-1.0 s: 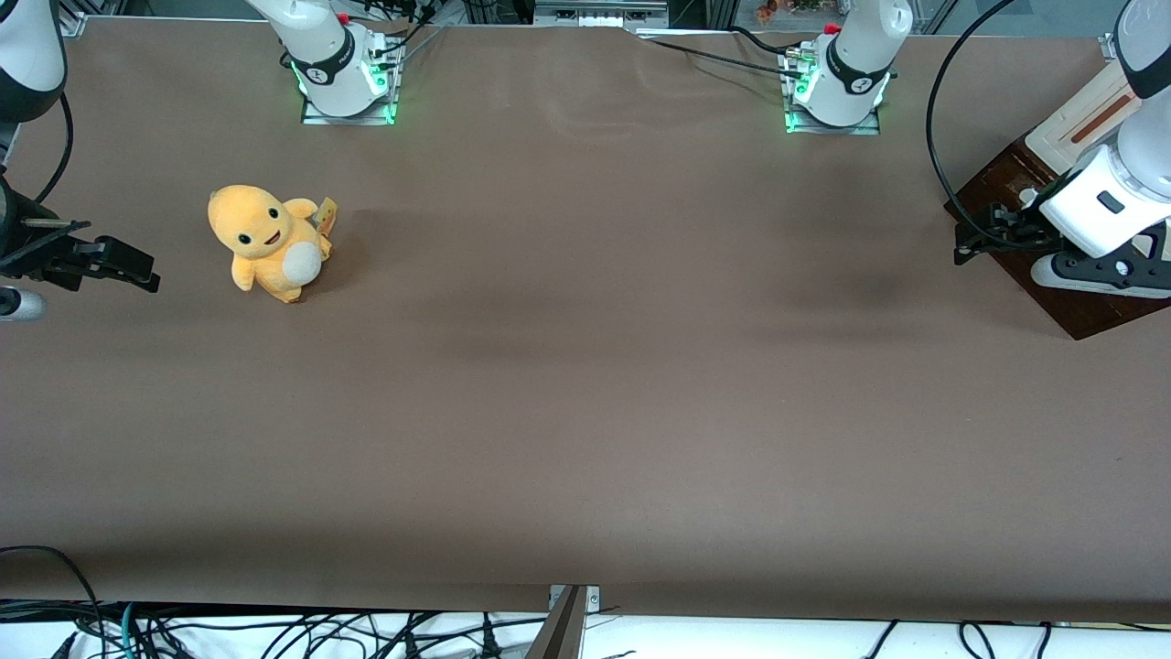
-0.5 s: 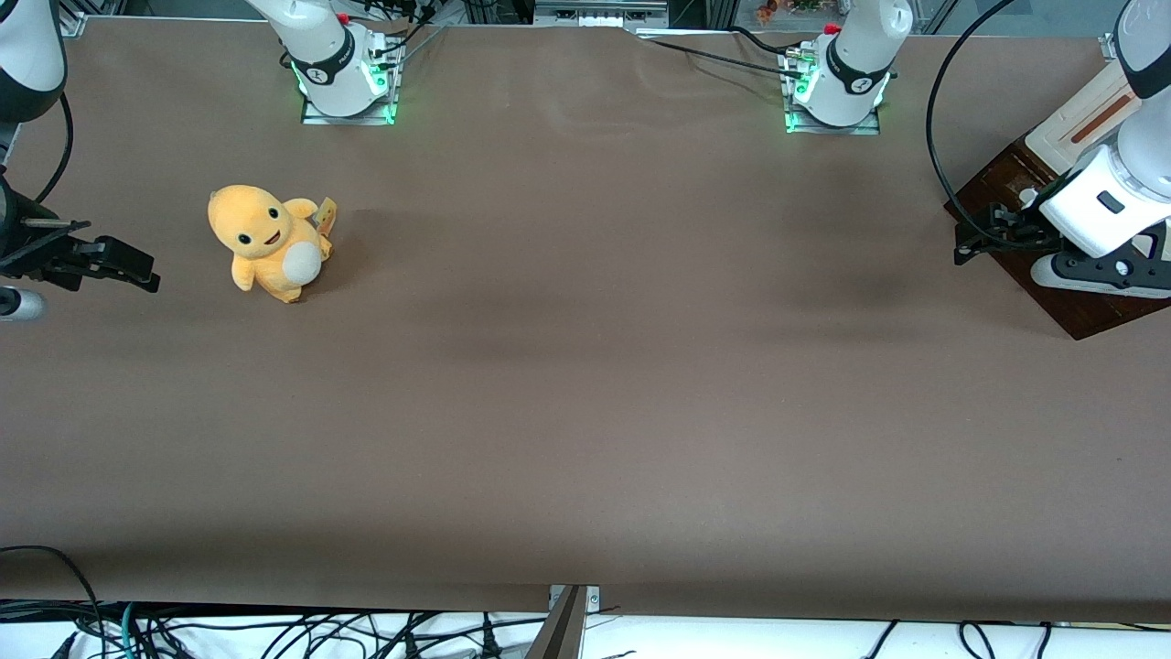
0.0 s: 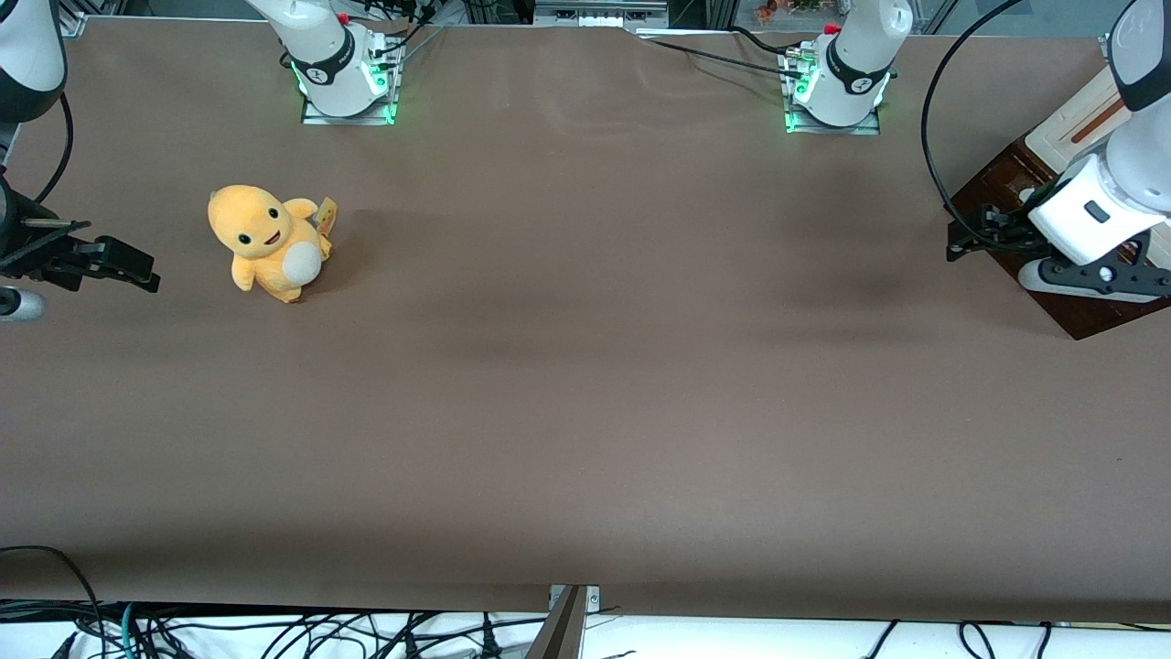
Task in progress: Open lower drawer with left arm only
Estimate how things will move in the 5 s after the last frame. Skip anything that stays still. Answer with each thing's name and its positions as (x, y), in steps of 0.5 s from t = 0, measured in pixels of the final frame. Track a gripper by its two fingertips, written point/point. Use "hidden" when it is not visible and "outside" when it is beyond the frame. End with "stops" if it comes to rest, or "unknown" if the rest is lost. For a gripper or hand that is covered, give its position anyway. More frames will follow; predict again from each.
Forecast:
gripper: (950, 254)/(1020, 262) (944, 254)/(1012, 261) (934, 253)/(1001, 257) (969, 255)/(1041, 252) (968, 264)/(1032, 248) (972, 262)/(1015, 244) (1029, 248)/(1068, 230) (1040, 242)/(1072, 228) (1052, 237)/(1064, 231) (1054, 236)/(1063, 231) (1042, 244)/(1051, 239)

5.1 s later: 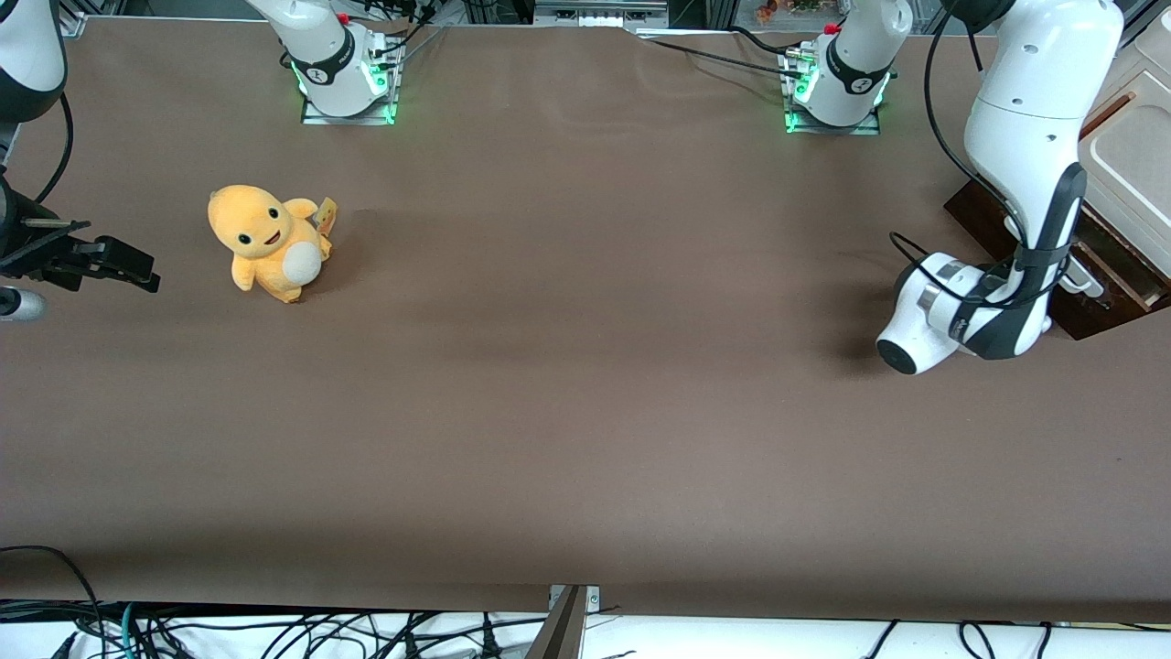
dark wooden lower drawer with metal handle: (1089, 238) (1079, 246) (1072, 251) stops
gripper: (1037, 247)/(1046, 243) (1017, 262)/(1026, 258) (1016, 264)/(1025, 260) (1012, 264)/(1023, 259) (987, 271)/(1027, 253) (931, 277)/(978, 254) (902, 277)/(963, 255) (903, 250)/(973, 239) (904, 268)/(977, 269) (927, 247)/(998, 248) (936, 235)/(1007, 236)

